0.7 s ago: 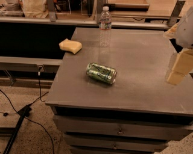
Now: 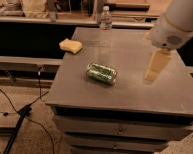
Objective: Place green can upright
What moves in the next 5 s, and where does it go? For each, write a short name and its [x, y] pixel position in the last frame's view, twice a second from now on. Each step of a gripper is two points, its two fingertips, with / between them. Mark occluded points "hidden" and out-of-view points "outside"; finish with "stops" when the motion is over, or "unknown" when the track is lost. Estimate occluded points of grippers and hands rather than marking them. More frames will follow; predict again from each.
green can: [102, 73] [102, 73] [102, 73] [102, 73] [102, 73] [102, 73] [102, 73] [102, 73] [102, 73] [104, 73] [116, 68]
robot gripper: [147, 82]/[146, 37] [123, 81]/[124, 39] [99, 80]/[101, 41] [94, 81]/[99, 45] [90, 83]/[97, 49] [86, 84]/[96, 52] [85, 85]/[96, 53] [86, 83]/[97, 57] [88, 80]/[97, 62] [92, 77]/[99, 63] [103, 71]/[109, 58]

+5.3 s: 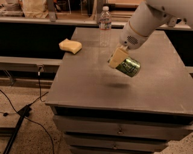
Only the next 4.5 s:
green can: [125, 65] [123, 62] [124, 52] [122, 47] [119, 48] [122, 56] [124, 65] [127, 71] [129, 74] [131, 75]
robot gripper: [111, 66]/[117, 54] [111, 63]/[116, 50] [114, 52]/[116, 38] [116, 47]/[118, 32] [115, 47]/[116, 31] [118, 56]/[119, 40] [121, 65]/[122, 48] [123, 71]/[125, 55] [125, 74]/[127, 58] [135, 85]/[136, 52]

